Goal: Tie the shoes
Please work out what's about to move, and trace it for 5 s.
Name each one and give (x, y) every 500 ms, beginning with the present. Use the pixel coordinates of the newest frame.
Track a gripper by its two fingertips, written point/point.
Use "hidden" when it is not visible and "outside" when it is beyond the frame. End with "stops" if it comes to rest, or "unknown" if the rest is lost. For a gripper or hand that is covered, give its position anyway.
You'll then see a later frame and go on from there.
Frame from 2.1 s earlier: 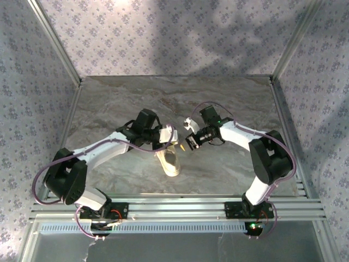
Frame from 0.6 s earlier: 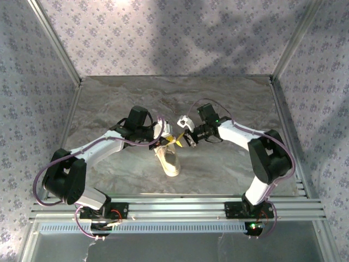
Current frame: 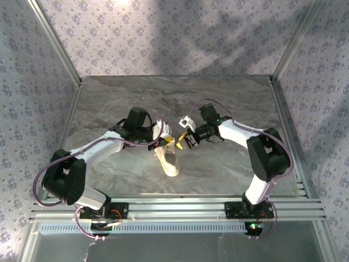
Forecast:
robot's left gripper: (171, 141)/(171, 141) (171, 141)/(171, 141) (171, 140)/(171, 140) (170, 140)/(170, 140) (169, 138)/(170, 144) (160, 130)/(161, 140) (155, 131)/(156, 142) (158, 130)/(157, 141) (164, 136)/(162, 147) (163, 144)/(163, 144) (157, 145)/(157, 146)
robot's right gripper: (177, 145)/(180, 140) (170, 146)/(172, 141) (172, 142)/(173, 142) (179, 145)/(179, 144) (182, 144)/(184, 142) (182, 140)/(187, 136) (172, 141)/(179, 137) (172, 145)/(177, 143) (175, 146)/(175, 146) (178, 145)/(178, 145) (181, 142)/(181, 142)

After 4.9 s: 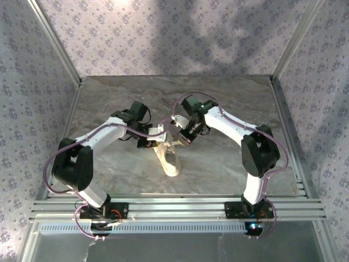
robot's left gripper: (158, 145)/(158, 145) (154, 147)/(154, 147) (152, 149)/(152, 149) (148, 151)/(148, 152) (146, 153)/(146, 153) (145, 154)/(145, 154) (143, 151)/(144, 154) (143, 138)/(148, 145) (159, 135)/(163, 141) (162, 137)/(166, 141) (166, 142)/(168, 145)
robot's right gripper: (181, 142)/(181, 142) (181, 142)/(181, 142) (186, 146)/(186, 146) (186, 148)/(186, 148) (187, 148)/(187, 148) (188, 149)/(188, 149) (186, 150)/(188, 149) (182, 135)/(188, 133) (167, 136)/(171, 135) (165, 138)/(167, 137) (167, 139)/(167, 139)

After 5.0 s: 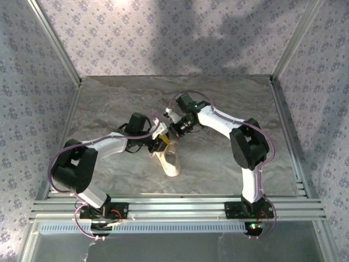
robot's left gripper: (166, 142)/(168, 145) (167, 143)/(168, 144) (167, 143)/(168, 144) (166, 142)/(168, 145) (157, 133)/(162, 139) (155, 153)/(159, 156) (158, 153)/(162, 156) (158, 152)/(158, 152) (153, 150)/(153, 150) (149, 147)/(149, 147) (140, 140)/(146, 143)
robot's right gripper: (167, 139)/(167, 139) (168, 137)/(168, 137) (173, 131)/(173, 131) (181, 130)/(181, 130) (181, 130)/(186, 128) (164, 144)/(167, 138) (165, 146)/(167, 141) (166, 146)/(167, 143) (166, 146)/(167, 144) (166, 146)/(167, 144) (174, 141)/(177, 134)

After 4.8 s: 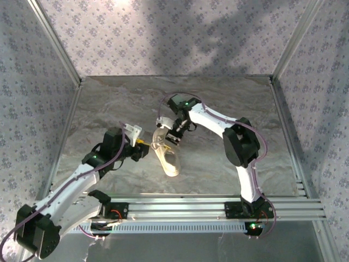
robot's left gripper: (143, 143)/(149, 146) (146, 138)/(151, 141) (156, 137)/(161, 140) (147, 145)/(152, 148) (144, 141)/(150, 145) (154, 139)/(160, 141) (149, 151)/(155, 154) (129, 141)/(140, 144) (105, 135)/(124, 136) (104, 131)/(123, 132) (105, 129)/(123, 130)
robot's right gripper: (167, 145)/(170, 139) (174, 146)/(177, 139) (173, 146)/(175, 142) (173, 145)/(176, 141) (175, 140)/(179, 137) (175, 141)/(176, 140) (175, 141)/(178, 138) (191, 137)/(203, 131) (224, 134)/(243, 131) (233, 127)/(252, 127) (231, 127)/(249, 126)

